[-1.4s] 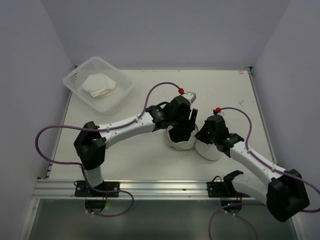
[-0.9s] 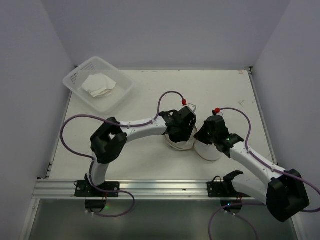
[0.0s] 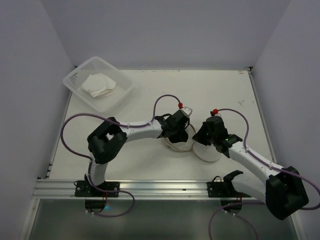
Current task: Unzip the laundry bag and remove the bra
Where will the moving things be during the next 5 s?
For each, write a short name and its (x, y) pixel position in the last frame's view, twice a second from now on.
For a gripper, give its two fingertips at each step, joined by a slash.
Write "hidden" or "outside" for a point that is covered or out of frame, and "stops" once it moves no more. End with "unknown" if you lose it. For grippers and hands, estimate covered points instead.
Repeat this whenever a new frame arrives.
white round mesh laundry bag: (193, 143) (189, 141) (186, 141) (187, 142) (188, 143) (188, 143) (188, 143) (188, 143) (188, 144) (185, 145) (178, 144)
black bra: (178, 135) (180, 130) (187, 118) (176, 89) (130, 78) (110, 87) (108, 93) stops
robot's left gripper: (178, 135)/(178, 135) (183, 134)/(183, 134) (186, 116)/(186, 116) (180, 97)/(180, 97) (120, 70)/(120, 70) (96, 84)/(96, 84) (105, 92)/(113, 90) (114, 83)/(131, 80) (151, 128)/(165, 130) (155, 138)/(162, 139) (145, 140)/(149, 140)
robot's right gripper: (194, 137)/(194, 137) (194, 132)/(194, 132) (191, 137)/(191, 137) (192, 137)/(192, 137) (193, 137)/(193, 137) (192, 137)/(192, 137) (191, 136)/(192, 136) (187, 128)/(200, 130) (204, 135)/(217, 143) (205, 141)/(218, 151) (201, 145)/(213, 154)

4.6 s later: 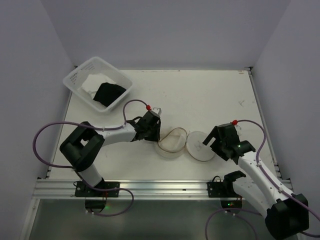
white round mesh laundry bag: (184, 145) (176, 144) (173, 143) (180, 137) (185, 139) (184, 143) stops
robot's left gripper: (155, 138)/(159, 138) (143, 141)/(147, 141) (143, 141)/(147, 142) (151, 135)/(152, 135) (171, 133)/(171, 133) (169, 141)/(170, 141) (160, 141)/(166, 141) (138, 130)/(154, 128) (116, 111)/(135, 109) (65, 103)/(89, 98) (50, 112)/(74, 105)
robot's right gripper: (204, 142)/(217, 152) (200, 144)/(211, 153) (196, 145)/(199, 148) (208, 130)/(208, 130) (200, 125)/(200, 125) (174, 138)/(174, 138) (167, 145)/(167, 145) (164, 138)/(173, 140) (183, 110)/(198, 110) (241, 106)/(262, 109) (251, 112)/(273, 115)

